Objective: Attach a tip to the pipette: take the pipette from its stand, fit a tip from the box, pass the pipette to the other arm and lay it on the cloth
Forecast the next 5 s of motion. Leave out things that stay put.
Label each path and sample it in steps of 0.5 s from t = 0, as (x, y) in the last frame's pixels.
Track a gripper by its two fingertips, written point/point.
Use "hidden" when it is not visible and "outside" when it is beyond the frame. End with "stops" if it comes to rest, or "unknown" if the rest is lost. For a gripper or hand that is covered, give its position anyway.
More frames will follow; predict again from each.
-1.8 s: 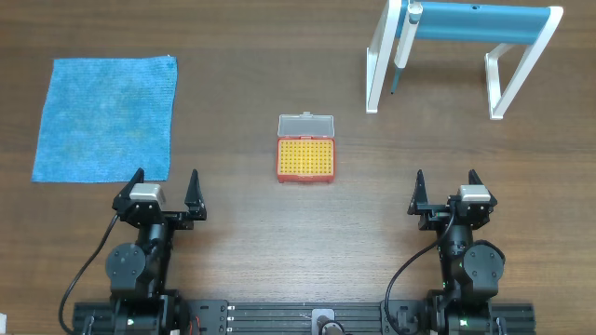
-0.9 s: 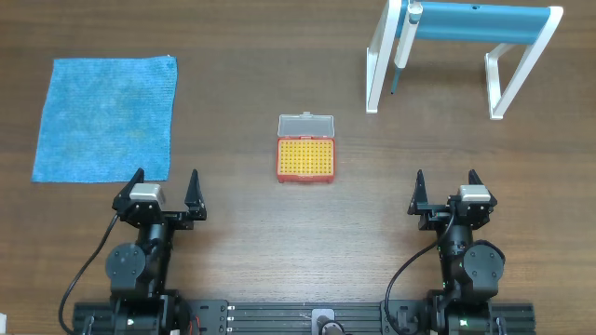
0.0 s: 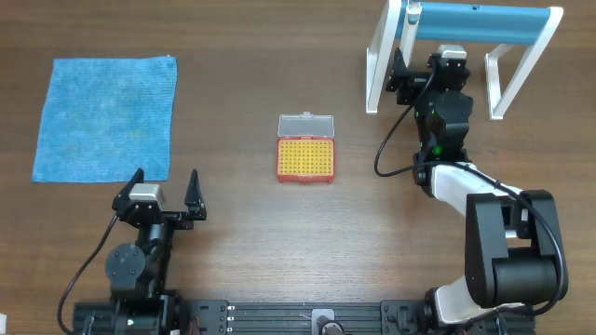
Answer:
white and blue pipette: (408, 41) (407, 40) (388, 51) (343, 80) (290, 111) (287, 110) (286, 109) (286, 109) (289, 106) (299, 97) (313, 117)
robot's right gripper: (401, 47)/(445, 51) (396, 46)/(438, 47) (405, 40)/(410, 40) (301, 101)/(305, 98) (284, 124)/(287, 121) (284, 118)/(287, 114) (281, 119)/(284, 116) (280, 119)/(283, 115) (281, 121)/(284, 118) (286, 99)/(290, 96) (316, 155)/(320, 153)

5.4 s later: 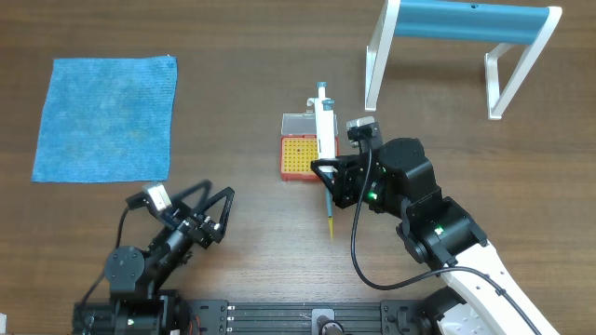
white and blue pipette: (325, 147) (319, 151) (313, 152) (308, 154) (294, 146) (136, 119) (101, 108) (104, 108) (107, 113) stops
yellow pipette tip: (331, 227) (325, 234) (323, 235) (321, 239) (314, 226) (177, 190) hidden hidden hidden (105, 172) (105, 172)
robot's left gripper: (211, 179)/(229, 188) (233, 160)/(231, 152) (314, 120)/(314, 124) (316, 125)/(315, 131) (313, 129)/(314, 128) (158, 118)/(163, 112) (99, 81)/(106, 81) (111, 84)/(118, 84) (72, 68)/(114, 66) (69, 195)/(132, 188) (109, 275)/(171, 273)
robot's right gripper: (315, 163)/(319, 162) (307, 171)/(310, 170) (304, 168)/(307, 167) (296, 175)/(299, 173) (288, 181)/(311, 172) (301, 177)/(328, 173) (293, 157)/(319, 163) (291, 156)/(317, 163) (292, 155)/(318, 162) (405, 207)/(449, 199) (435, 229)/(476, 231)

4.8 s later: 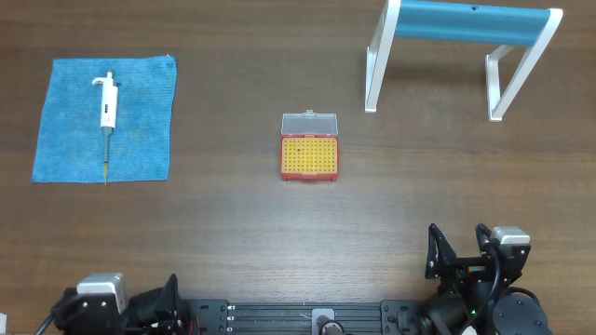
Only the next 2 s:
robot's left gripper: (109, 275)/(171, 274) (86, 192)/(160, 210) (160, 162)/(207, 173) stops
robot's right gripper: (435, 226)/(476, 227) (435, 229)/(476, 231) (435, 229)/(476, 231) (455, 161)/(490, 176) (434, 170)/(474, 174)

